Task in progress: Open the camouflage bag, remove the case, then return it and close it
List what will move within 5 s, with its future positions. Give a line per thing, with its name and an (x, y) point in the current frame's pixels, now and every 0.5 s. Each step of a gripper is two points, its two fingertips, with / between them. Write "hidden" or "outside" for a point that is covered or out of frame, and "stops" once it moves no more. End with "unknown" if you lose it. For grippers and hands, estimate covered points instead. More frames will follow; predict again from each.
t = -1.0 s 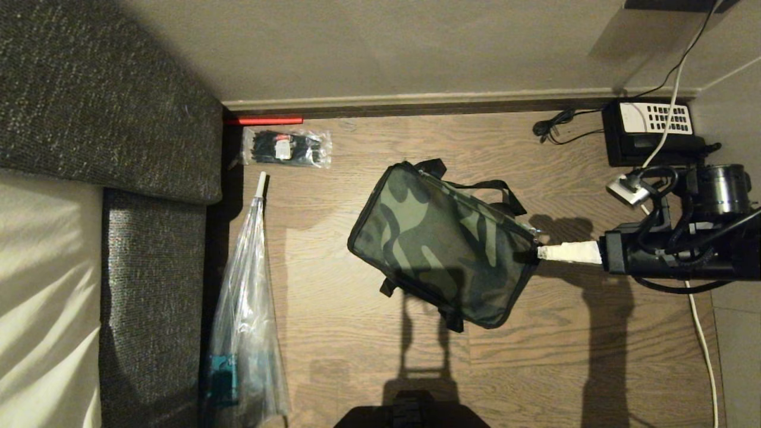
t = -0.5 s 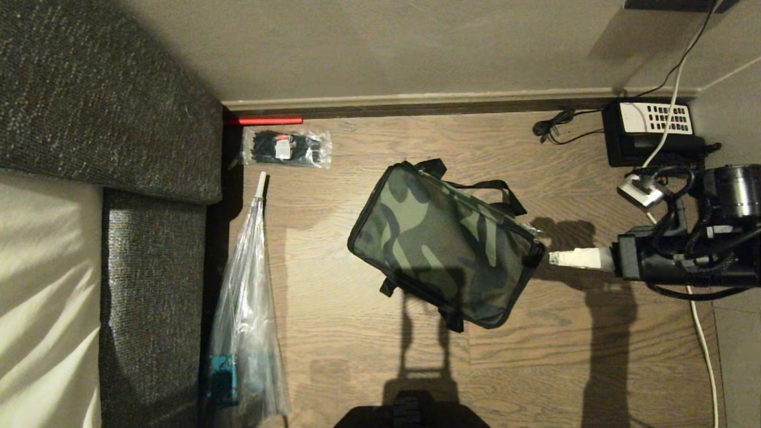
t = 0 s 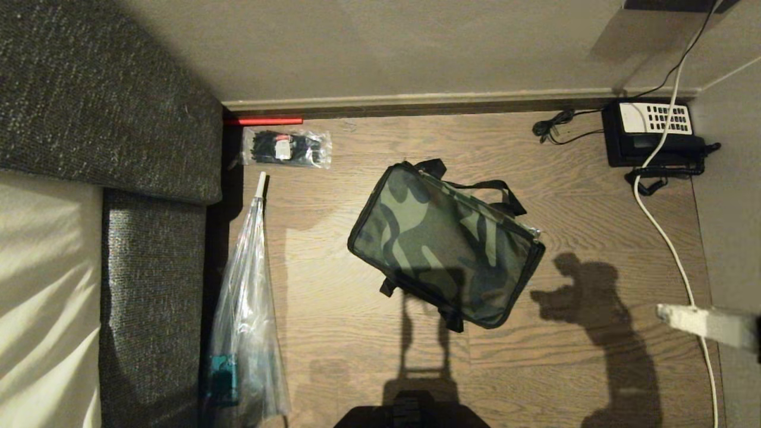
robot's right gripper: (660, 318)/(660, 318) outside outside stops

